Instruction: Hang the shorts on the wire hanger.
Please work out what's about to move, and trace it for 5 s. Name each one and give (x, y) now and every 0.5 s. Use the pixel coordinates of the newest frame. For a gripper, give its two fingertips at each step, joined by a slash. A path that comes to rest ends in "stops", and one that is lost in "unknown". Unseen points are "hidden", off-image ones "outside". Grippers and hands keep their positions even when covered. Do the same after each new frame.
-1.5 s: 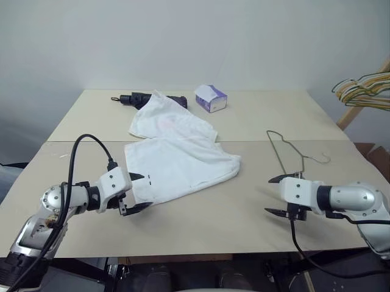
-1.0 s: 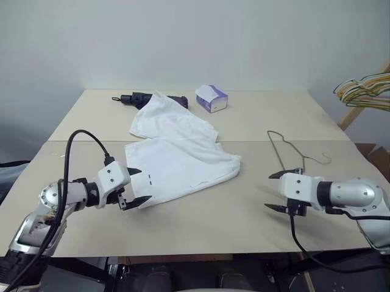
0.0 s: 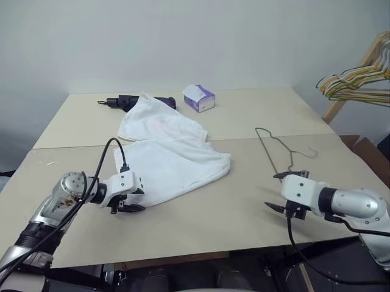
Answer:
white shorts: (168, 153) (164, 153) (160, 152) (160, 153) (165, 155) (170, 185) (173, 189) (165, 192) (153, 197) stops
green wire hanger: (282, 153) (278, 152) (275, 151) (275, 152) (281, 153) (283, 155) (285, 155) (278, 152) (263, 148) (264, 148) (258, 150)
left gripper: (145, 193)/(146, 208) (138, 193)/(139, 203) (131, 192)/(133, 198) (127, 194)/(129, 198) (126, 199)/(127, 203) (119, 245)/(119, 248) (129, 223)/(121, 255) (167, 173)/(171, 204) (176, 169)/(180, 198) (177, 168)/(180, 198) (177, 165)/(182, 195)
right gripper: (273, 176)/(264, 203) (250, 166)/(246, 191) (228, 156)/(229, 179) (218, 161)/(222, 174) (225, 172)/(226, 177) (233, 204)/(235, 208) (243, 185)/(243, 214) (262, 150)/(254, 155) (260, 161)/(253, 165) (257, 164)/(254, 166) (258, 165)/(255, 168)

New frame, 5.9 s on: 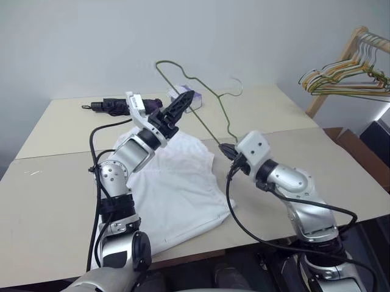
green wire hanger: (204, 104) (197, 105) (189, 103) (175, 91) (174, 87) (177, 87) (183, 86) (224, 85) (255, 172) (257, 181) (251, 179)
left gripper: (191, 91)/(194, 92) (187, 95)/(190, 97) (179, 95)/(182, 96) (158, 87)/(161, 88) (151, 84)/(154, 87) (155, 85)/(158, 87) (155, 89)/(159, 94) (166, 126)/(176, 140) (164, 152)/(172, 173) (166, 163)/(174, 186) (165, 163)/(173, 186)
right gripper: (220, 144)/(218, 147) (218, 143)/(213, 149) (223, 140)/(211, 154) (227, 150)/(220, 165) (213, 157)/(212, 171) (203, 158)/(202, 172) (204, 162)/(203, 165) (224, 154)/(223, 157) (271, 221)/(270, 223) (274, 224)/(273, 227) (271, 226)/(271, 229)

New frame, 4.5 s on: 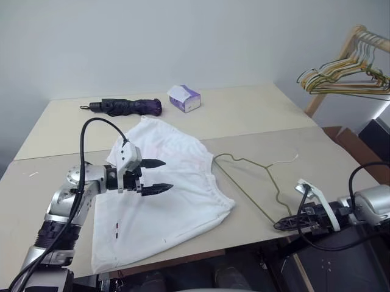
white shorts: (157, 195) (158, 194) (160, 193) (157, 194) (160, 192) (164, 188) (165, 186) (158, 186) (151, 187) (147, 188) (145, 188)
green wire hanger: (257, 181) (251, 179) (244, 178) (235, 179) (230, 182) (221, 160) (215, 152) (205, 136) (192, 132) (184, 133) (181, 130)
left gripper: (166, 163)/(174, 186) (165, 163)/(173, 186) (166, 164)/(175, 186) (169, 165)/(178, 187) (168, 165)/(177, 188) (171, 166)/(180, 188) (165, 156)/(174, 179) (152, 96)/(163, 124) (162, 99)/(162, 126) (169, 117)/(166, 133) (167, 123)/(167, 129)
right gripper: (274, 224)/(273, 227) (271, 226)/(271, 229) (269, 217)/(269, 219) (269, 214)/(269, 217) (268, 220)/(269, 222) (249, 197)/(250, 199) (242, 184)/(243, 186) (237, 163)/(237, 166) (229, 157)/(229, 160) (224, 156)/(223, 159) (222, 153)/(221, 155)

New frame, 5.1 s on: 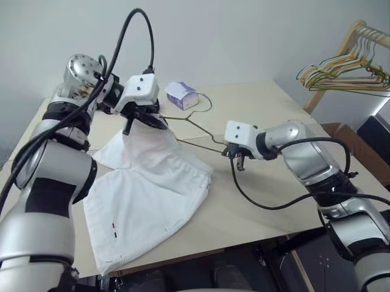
white shorts: (145, 187) (144, 187) (138, 188) (138, 188) (145, 186) (171, 182) (176, 181) (181, 171) (184, 167) (187, 169) (189, 172)
green wire hanger: (181, 130) (179, 128) (178, 119) (177, 117) (175, 119) (170, 131) (168, 138) (172, 129) (175, 125) (178, 128) (178, 134)
left gripper: (166, 123)/(168, 128) (161, 122)/(163, 127) (161, 116)/(163, 119) (160, 114)/(161, 118) (158, 116)/(160, 120) (153, 128)/(155, 131) (150, 133)/(152, 136) (153, 126)/(155, 129) (158, 123)/(160, 126) (161, 125)/(164, 128) (161, 130)/(164, 133)
right gripper: (222, 152)/(221, 155) (247, 128)/(235, 143) (232, 162)/(222, 166) (190, 176)/(184, 180) (201, 174)/(199, 176) (232, 164)/(232, 167) (234, 152)/(234, 155) (216, 131)/(216, 135) (206, 126)/(206, 130) (205, 126)/(204, 132) (215, 126)/(209, 140)

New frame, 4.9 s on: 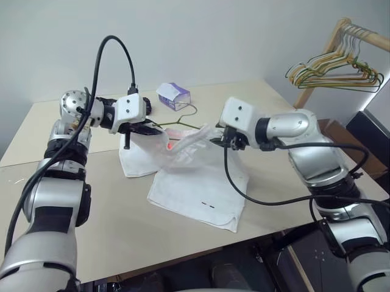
white shorts: (189, 172) (189, 173) (189, 173) (199, 172) (249, 164) (298, 157) (331, 152) (341, 151) (345, 154) (345, 158) (344, 159)
green wire hanger: (177, 133) (181, 135) (180, 135) (195, 133) (273, 125) (351, 117) hidden hidden hidden hidden hidden
left gripper: (160, 130)/(163, 133) (165, 130)/(168, 134) (166, 126)/(167, 135) (170, 120)/(170, 136) (171, 109)/(176, 131) (172, 98)/(181, 126) (176, 99)/(186, 128) (180, 103)/(190, 132) stops
right gripper: (215, 125)/(209, 140) (217, 128)/(208, 141) (210, 136)/(206, 143) (220, 139)/(218, 143) (285, 131)/(282, 134) (349, 122)/(347, 126) outside outside outside outside outside

